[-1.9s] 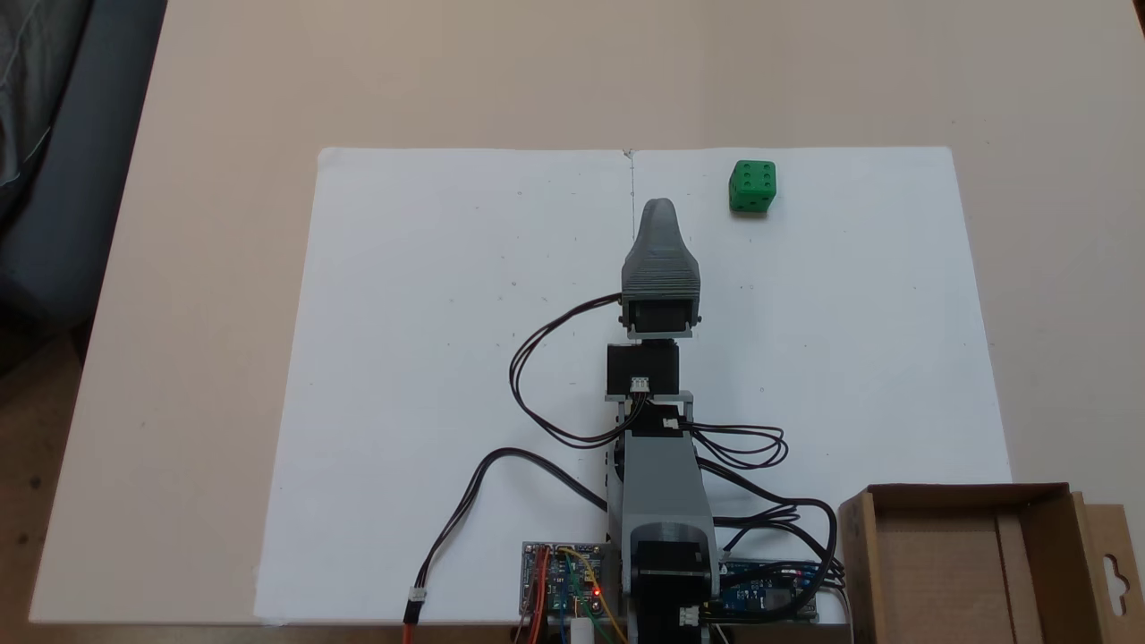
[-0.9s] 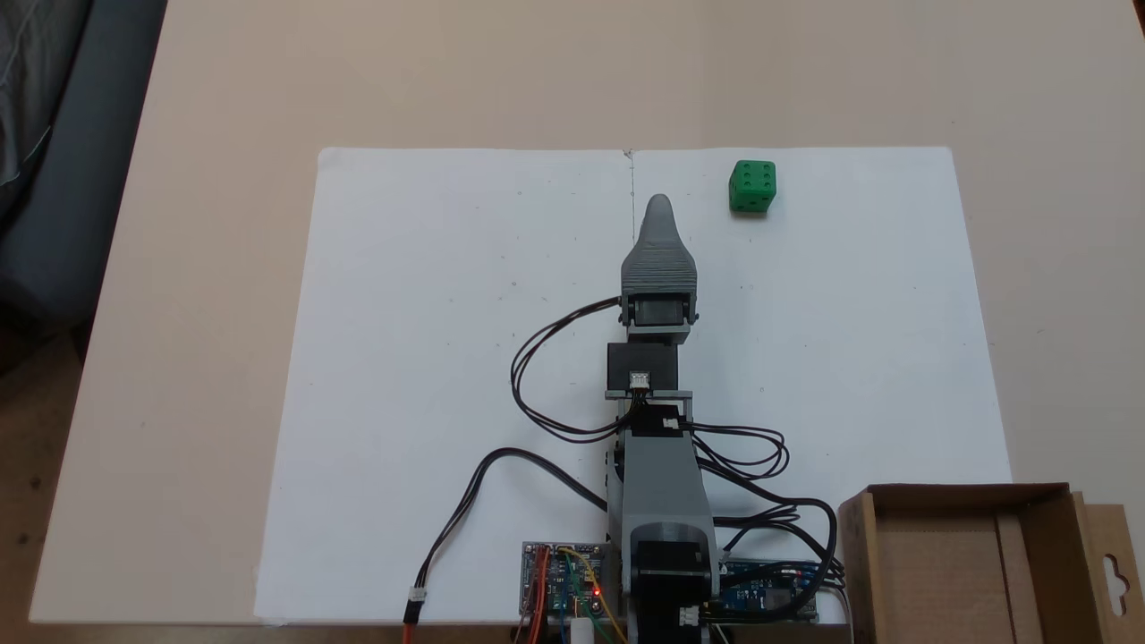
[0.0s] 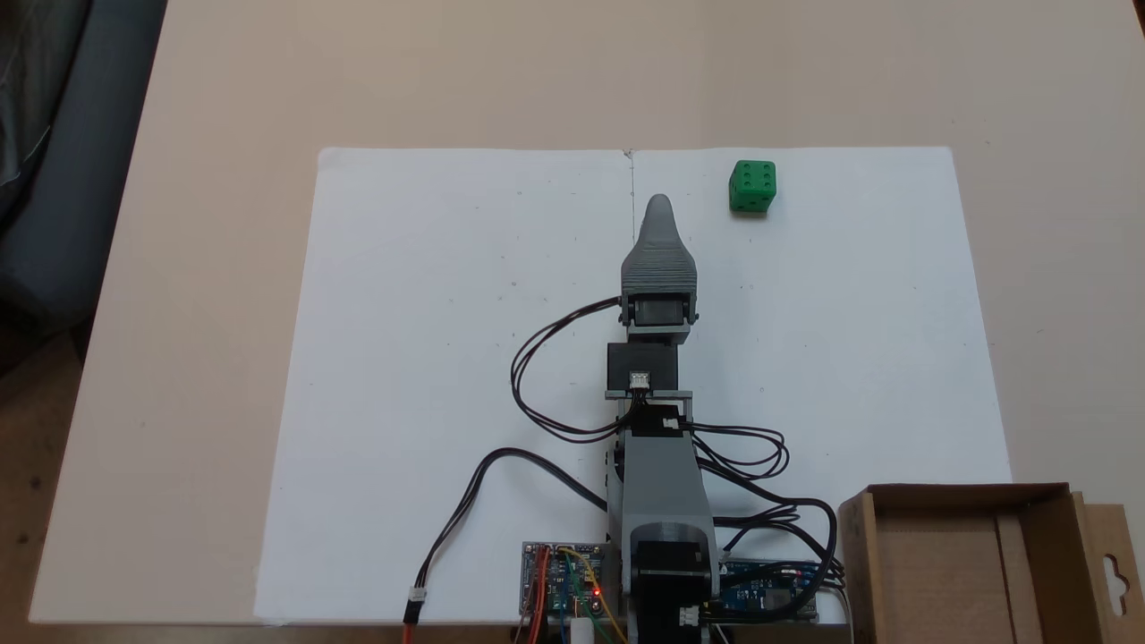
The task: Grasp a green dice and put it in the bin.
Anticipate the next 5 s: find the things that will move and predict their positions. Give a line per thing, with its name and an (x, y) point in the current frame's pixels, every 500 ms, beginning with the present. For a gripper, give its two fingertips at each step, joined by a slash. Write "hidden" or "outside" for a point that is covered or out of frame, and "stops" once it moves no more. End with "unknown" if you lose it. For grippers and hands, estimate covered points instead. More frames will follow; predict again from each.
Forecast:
gripper: (664, 204)/(656, 205) (664, 204)/(656, 205) (664, 204)/(656, 205) (662, 183)/(655, 193) (663, 81)/(657, 131) outside/(696, 40) (698, 32)/(688, 112) (710, 32)/(698, 111) (766, 20)/(759, 97) (788, 23)/(788, 98) (767, 27)/(767, 99)

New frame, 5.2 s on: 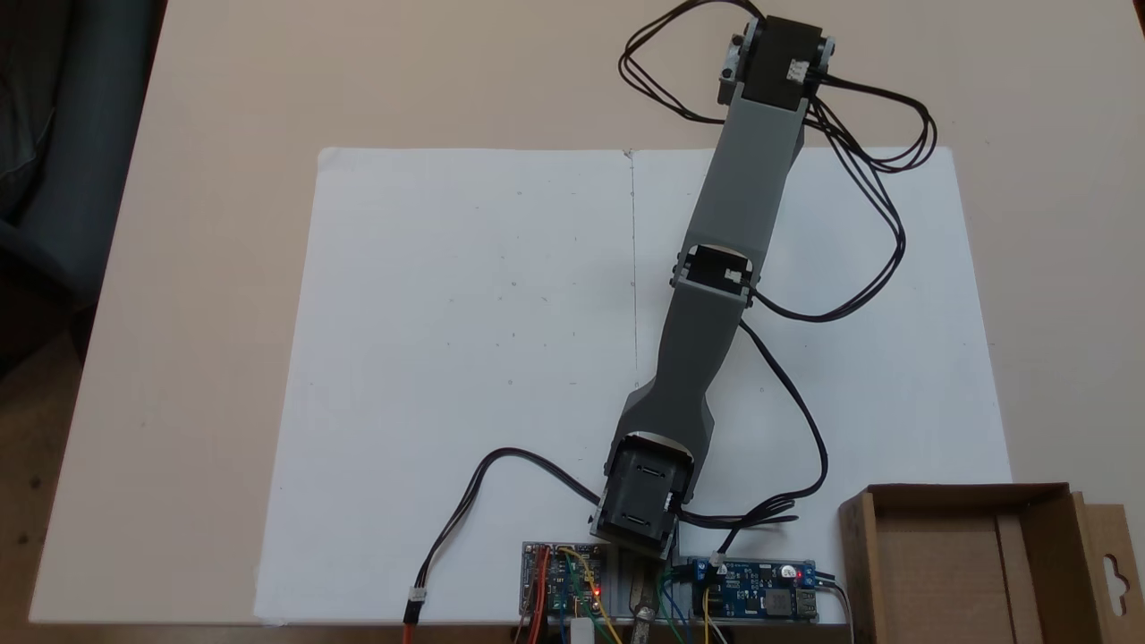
gripper: (769, 26)/(766, 99) (773, 27)/(765, 98) (774, 24)/(766, 93) (777, 42)/(769, 109) (772, 58)/(764, 122) (773, 76)/(765, 137) (764, 84)/(759, 144) (763, 94)/(759, 152) (768, 100)/(765, 158) (767, 104)/(764, 161) (765, 112)/(763, 163)

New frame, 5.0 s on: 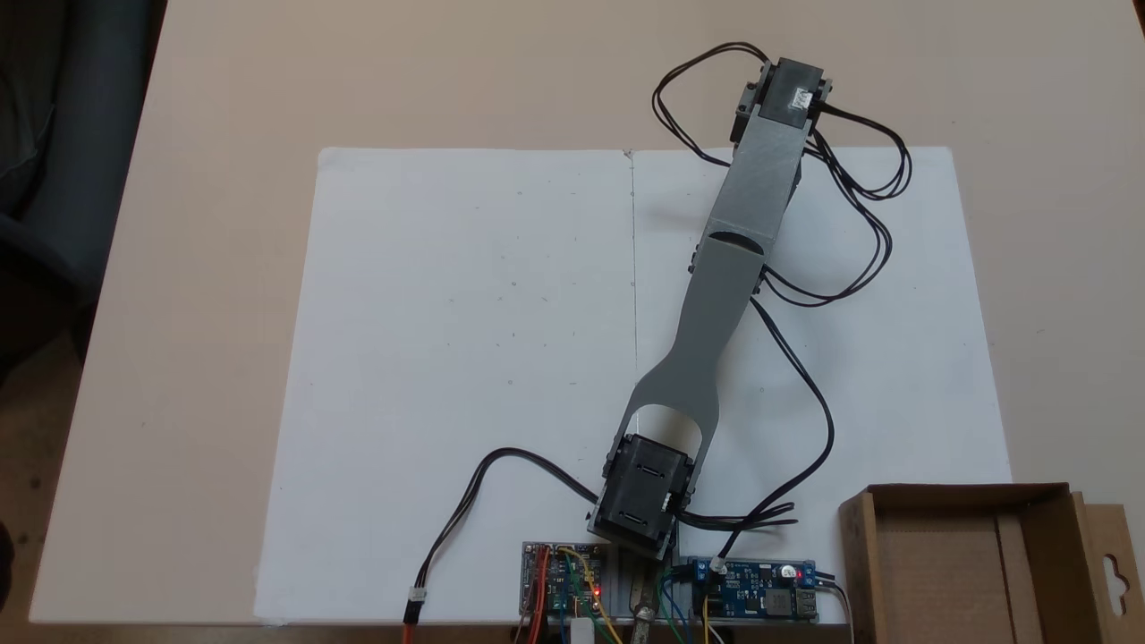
gripper: (765, 112)/(763, 163) (764, 116)/(761, 167) (756, 105)/(754, 156) (763, 100)/(760, 152) (767, 107)/(764, 153) (769, 118)/(767, 149) (770, 119)/(768, 147) (752, 76)/(751, 109) (738, 109)/(738, 143) (887, 154)/(873, 188) (1047, 298)/(1014, 326)

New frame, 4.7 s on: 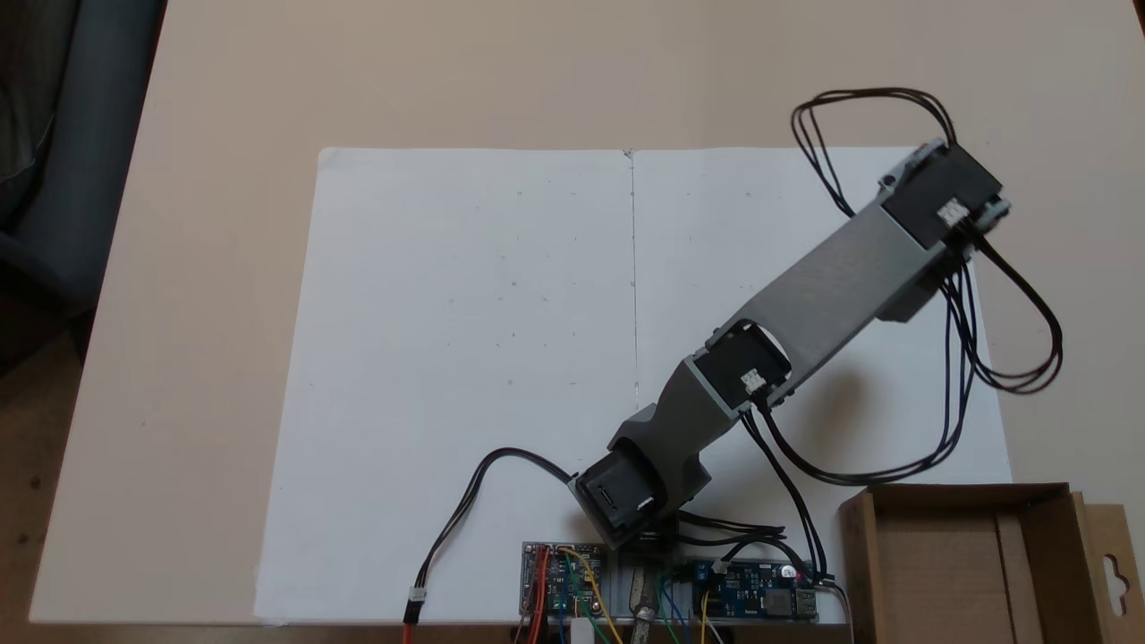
gripper: (962, 200)/(940, 233) (1078, 357)/(1042, 382) (1130, 497)/(1089, 515) (1107, 545)/(1064, 559) (1112, 542)/(1055, 555) (1133, 546)/(1046, 557) outside/(1059, 350) (938, 24)/(883, 96) outside/(726, 71) outside/(671, 46) (665, 84)/(653, 135)

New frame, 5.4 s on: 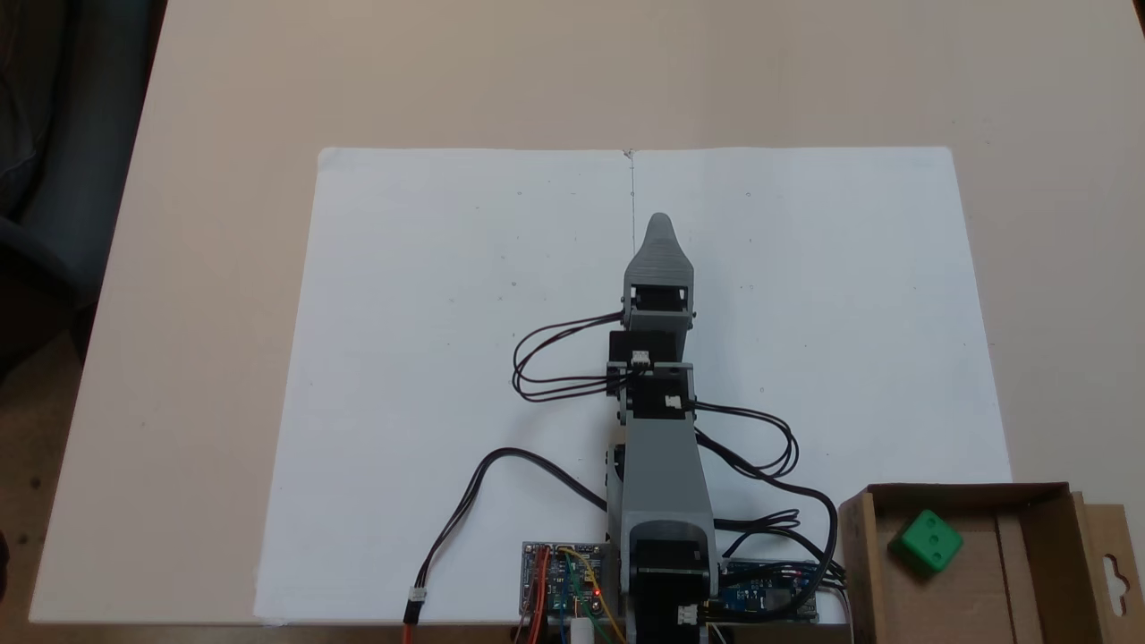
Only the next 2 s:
gripper: (659, 171)/(649, 213) (662, 194)/(651, 219) (672, 213)/(659, 205) (675, 234)/(662, 211) (675, 234)/(662, 211)

